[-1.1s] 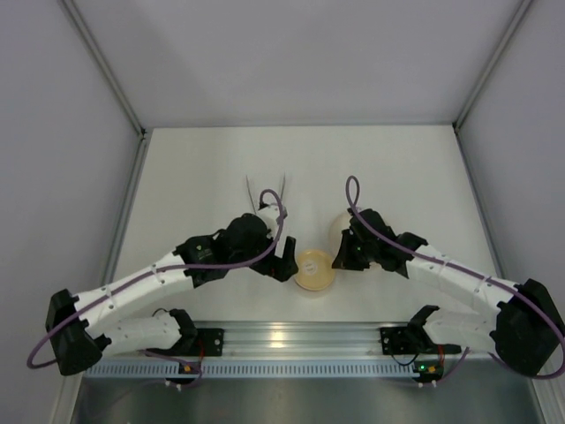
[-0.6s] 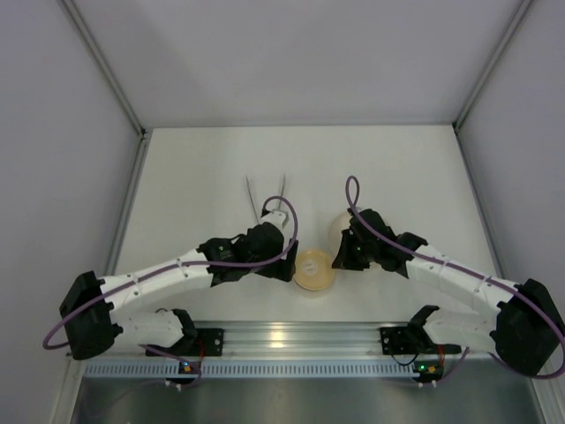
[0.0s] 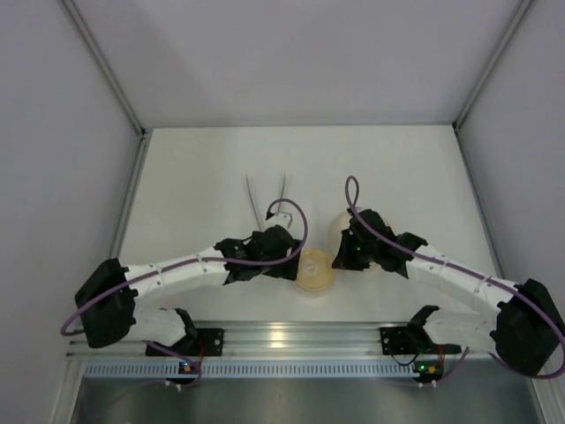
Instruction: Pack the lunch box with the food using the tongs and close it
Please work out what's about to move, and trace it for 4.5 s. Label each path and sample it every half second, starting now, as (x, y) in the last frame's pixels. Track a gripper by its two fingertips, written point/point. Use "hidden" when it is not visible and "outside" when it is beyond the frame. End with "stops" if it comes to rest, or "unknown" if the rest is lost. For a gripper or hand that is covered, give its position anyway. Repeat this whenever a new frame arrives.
robot's left gripper: (269, 263)/(296, 269) (275, 260)/(302, 265) (276, 262)/(302, 266) (277, 264)/(302, 267) (278, 264)/(303, 267) (279, 265)/(304, 266) (283, 264)/(307, 265) (279, 263)/(304, 265) (269, 254)/(297, 260) (251, 214)/(284, 223)
robot's right gripper: (334, 265)/(334, 265) (334, 265)/(334, 265) (334, 265)/(335, 265) (334, 265)/(335, 265) (331, 262)/(334, 262) (328, 258)/(331, 258) (327, 255)/(330, 255) (328, 256)/(332, 257) (331, 244)/(342, 244) (339, 211)/(370, 211)

